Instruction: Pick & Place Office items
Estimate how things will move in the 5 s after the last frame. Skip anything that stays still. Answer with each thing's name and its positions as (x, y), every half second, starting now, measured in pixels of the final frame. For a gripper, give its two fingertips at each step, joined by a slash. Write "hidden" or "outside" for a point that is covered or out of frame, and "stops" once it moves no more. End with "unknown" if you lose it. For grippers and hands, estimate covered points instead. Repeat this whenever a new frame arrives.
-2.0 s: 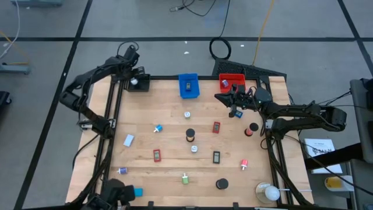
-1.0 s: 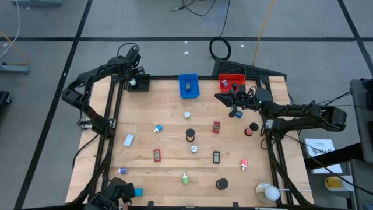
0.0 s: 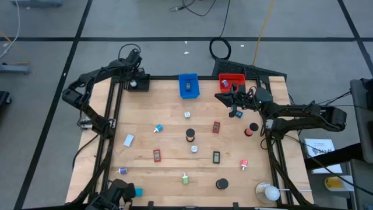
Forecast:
robot's left gripper: (126, 79)/(134, 77) (127, 77)/(135, 76) (126, 73)/(135, 73) (133, 73)/(135, 73) (156, 101)/(156, 101) (158, 114)/(159, 115) (157, 109)/(158, 110) stops
robot's right gripper: (215, 95)/(215, 95) (215, 95)/(215, 95) (215, 95)/(215, 95) (215, 95)/(215, 95) (212, 107)/(212, 107) (214, 104)/(214, 104) (214, 101)/(214, 101) (217, 108)/(218, 108) (223, 133)/(223, 132) (235, 151)/(236, 149) (246, 158)/(254, 155)

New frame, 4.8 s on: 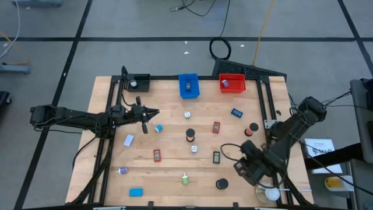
robot's right gripper: (244, 159)/(250, 156) (240, 161)/(249, 157) (246, 163)/(252, 159) (254, 162)/(257, 153) (254, 164)/(257, 155) (256, 164)/(258, 157) (250, 164)/(252, 159) (231, 126)/(234, 122) (227, 85)/(231, 83) stops

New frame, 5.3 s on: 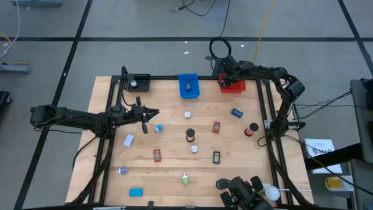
robot's left gripper: (159, 110)/(160, 112) (159, 110)/(160, 112) (159, 110)/(160, 112) (159, 110)/(160, 112) (159, 110)/(160, 112) (159, 108)/(159, 110) (159, 109)/(160, 110) (162, 115)/(162, 115) (169, 120)/(169, 121) (167, 126)/(167, 127) (163, 126)/(167, 132)
robot's right gripper: (227, 82)/(231, 80) (226, 82)/(231, 80) (226, 77)/(230, 75) (213, 77)/(213, 77) (211, 93)/(211, 92) (210, 97)/(210, 97) stops

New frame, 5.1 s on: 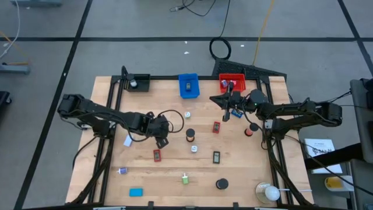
white rectangular stamp pad: (129, 140) hidden hidden (129, 140) (129, 142) (129, 144) (129, 144) hidden hidden (177, 109) (179, 110)
robot's left gripper: (162, 127)/(165, 135) (139, 136)/(145, 144) (127, 136)/(134, 141) (126, 135)/(133, 139) (130, 138)/(136, 142) (136, 138)/(137, 141) (127, 140)/(133, 148) (130, 142)/(133, 146) (151, 112)/(155, 116) (175, 108)/(178, 113) (183, 108)/(185, 114)

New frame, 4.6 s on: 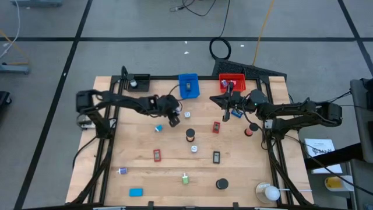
robot's left gripper: (177, 109)/(179, 114) (182, 107)/(185, 114) (178, 108)/(179, 110) (168, 112)/(169, 112) (162, 112)/(162, 113) stops
robot's right gripper: (210, 97)/(210, 97) (210, 97)/(210, 97) (210, 98)/(210, 97) (211, 96)/(211, 96) (212, 95)/(212, 95) (186, 104)/(186, 104) (181, 112)/(181, 105) (178, 115)/(179, 106) (177, 115)/(178, 106) (180, 115)/(181, 106) (180, 113)/(181, 108)

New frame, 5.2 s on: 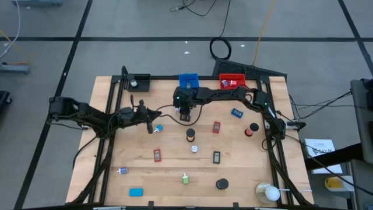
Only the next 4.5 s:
white rectangular stamp pad: (181, 109) (186, 79) (188, 80) (189, 81) stops
robot's left gripper: (162, 112)/(162, 113) (162, 112)/(162, 113) (162, 112)/(162, 113) (162, 112)/(162, 113) (162, 112)/(162, 113) (162, 113)/(162, 114) (162, 113)/(162, 114) (161, 113)/(162, 114) (164, 115)/(165, 115) (168, 119)/(169, 120)
robot's right gripper: (180, 110)/(181, 105) (188, 82)/(192, 78) (190, 82)/(194, 79) (190, 84)/(194, 82) (189, 82)/(194, 78) (205, 91)/(205, 91) (200, 96)/(200, 96) (203, 91)/(203, 91) (214, 98)/(214, 98) (224, 97)/(224, 97)

